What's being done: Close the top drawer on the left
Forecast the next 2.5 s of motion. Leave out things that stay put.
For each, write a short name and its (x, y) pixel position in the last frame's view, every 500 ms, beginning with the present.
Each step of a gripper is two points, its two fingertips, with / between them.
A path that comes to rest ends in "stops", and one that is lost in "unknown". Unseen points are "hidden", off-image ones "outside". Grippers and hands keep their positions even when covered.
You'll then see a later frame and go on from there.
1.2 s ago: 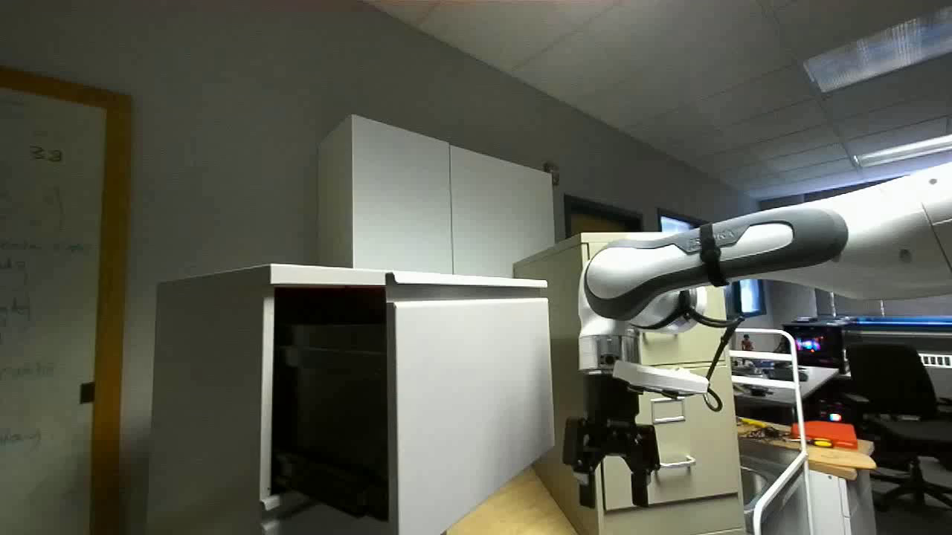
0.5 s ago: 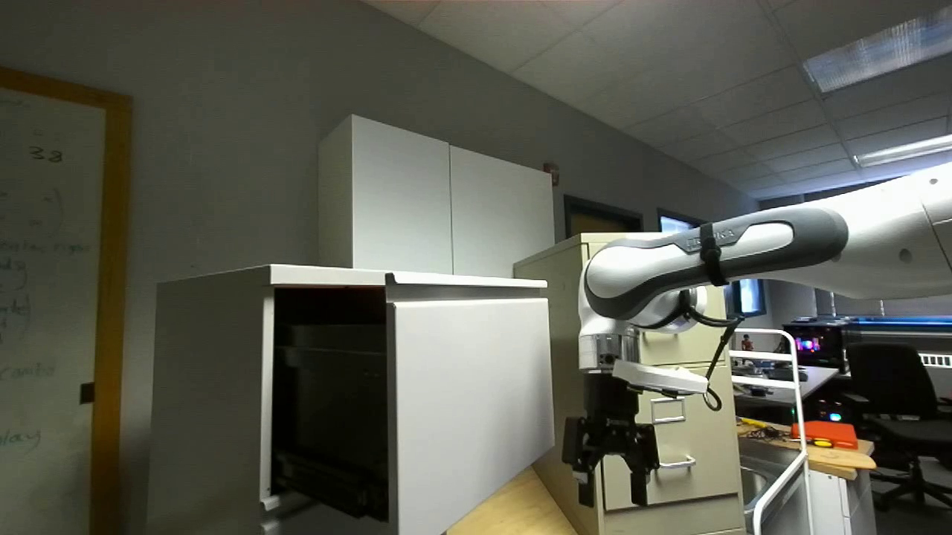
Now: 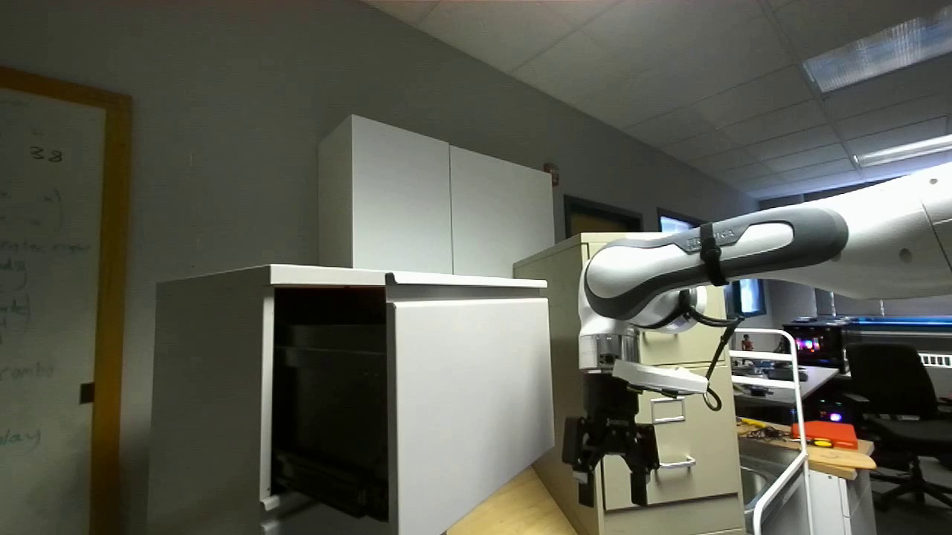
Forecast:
white cabinet drawer: (414, 398) (414, 398) (414, 398) (414, 398) (400, 395) (379, 391)
black robot gripper: (588, 507)/(641, 505) (577, 494)/(628, 494) (553, 456)/(588, 459) (523, 401)/(536, 406) (480, 376)/(486, 382) (430, 367)/(436, 373)

